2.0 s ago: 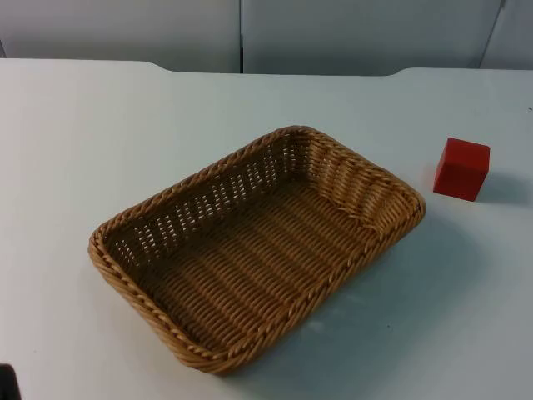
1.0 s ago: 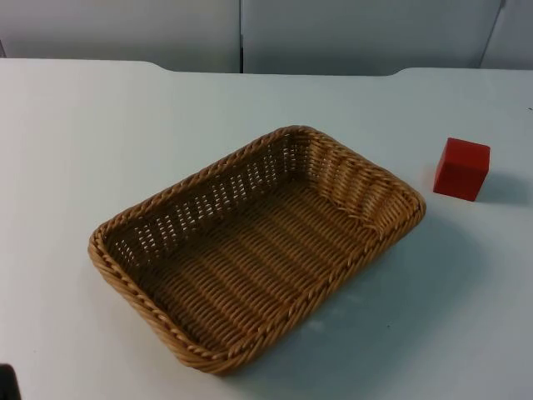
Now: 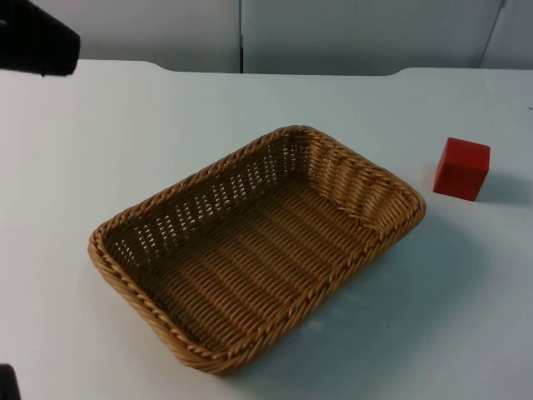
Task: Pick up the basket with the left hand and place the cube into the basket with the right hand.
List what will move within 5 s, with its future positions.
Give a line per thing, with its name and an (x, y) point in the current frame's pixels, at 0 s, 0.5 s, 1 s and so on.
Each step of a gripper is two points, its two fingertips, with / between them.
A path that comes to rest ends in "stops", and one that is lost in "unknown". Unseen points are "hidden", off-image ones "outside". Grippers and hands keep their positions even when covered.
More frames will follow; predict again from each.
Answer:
brown wicker basket: (257, 248) (257, 248) (257, 248) (257, 248) (258, 247) (264, 248) (277, 258) (275, 240) (261, 177) (232, 131) (247, 151)
robot's left gripper: (73, 57)/(73, 57) (53, 179)/(53, 179) (46, 225)/(89, 202) (57, 286)/(112, 252) (113, 287)/(159, 248) (116, 304)/(160, 266) (120, 282)/(133, 272) (128, 245)/(141, 236) (102, 165)/(114, 155) (81, 142)/(91, 130) (85, 162)/(96, 149)

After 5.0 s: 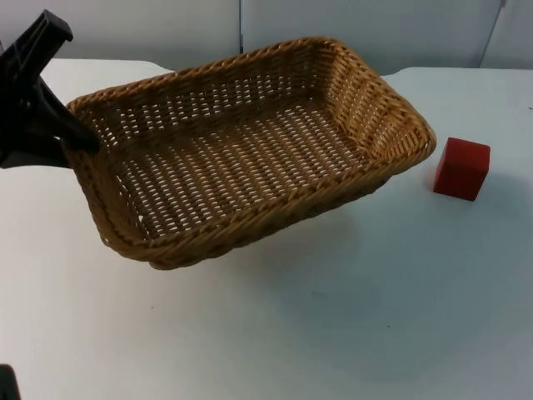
brown wicker basket: (247, 151) (232, 124) (237, 122) (247, 125) (256, 128) stops
robot's left gripper: (85, 162)/(96, 149) (65, 134)/(76, 120) (72, 138)/(82, 124) (79, 142)/(89, 127) stops

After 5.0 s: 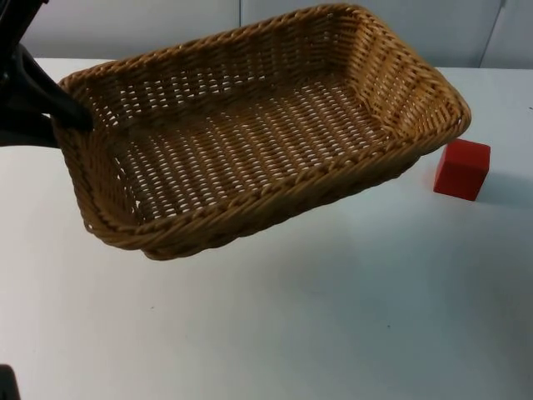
robot's right gripper: outside outside outside outside outside outside (483, 101)/outside (474, 139)/(527, 166) (486, 90)/outside (452, 139)/(505, 158) (442, 147)/(493, 166)

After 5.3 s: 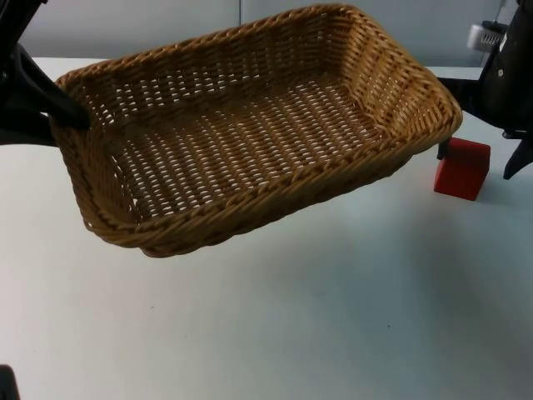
brown wicker basket: (252, 129) (252, 129) (252, 129) (252, 129) (252, 129) (252, 129) (252, 129) (252, 129) (252, 129) (247, 138) (245, 143)
red cube: (461, 169) (464, 169) (465, 172) (446, 1) hidden hidden hidden (307, 72) (301, 87) (287, 128) (281, 148)
robot's right gripper: (448, 156)/(500, 172) (447, 165)/(496, 179) (442, 180)/(480, 190) outside outside outside outside (287, 66)/(328, 67) (277, 83)/(317, 81) (267, 113)/(308, 110) (276, 65)/(320, 61)

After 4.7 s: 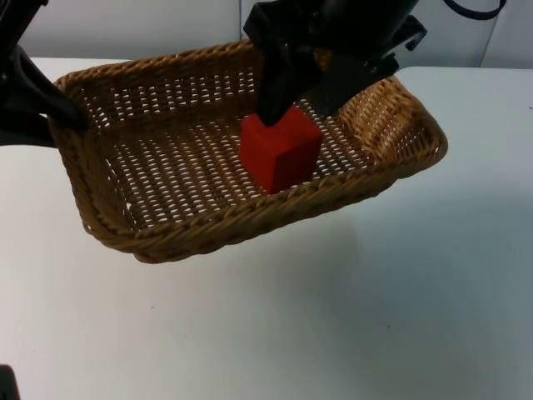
brown wicker basket: (244, 144) (245, 142) (244, 140) (241, 137) (238, 134) (241, 147) (251, 185) (261, 223) (260, 227) (259, 232) (258, 233)
red cube: (281, 149) (282, 147) (281, 145) (278, 141) (275, 138) (277, 150) (288, 187) (299, 223) (298, 227) (297, 232) (297, 233)
robot's left gripper: (75, 141)/(85, 127) (74, 141)/(85, 127) (74, 141)/(85, 127) (74, 141)/(85, 127) (74, 139)/(85, 125) (69, 133)/(80, 120) (93, 186)/(104, 174) (97, 181)/(129, 139) (107, 140)/(136, 95) outside outside
robot's right gripper: (266, 112)/(309, 108) outside outside outside outside outside outside outside outside outside outside

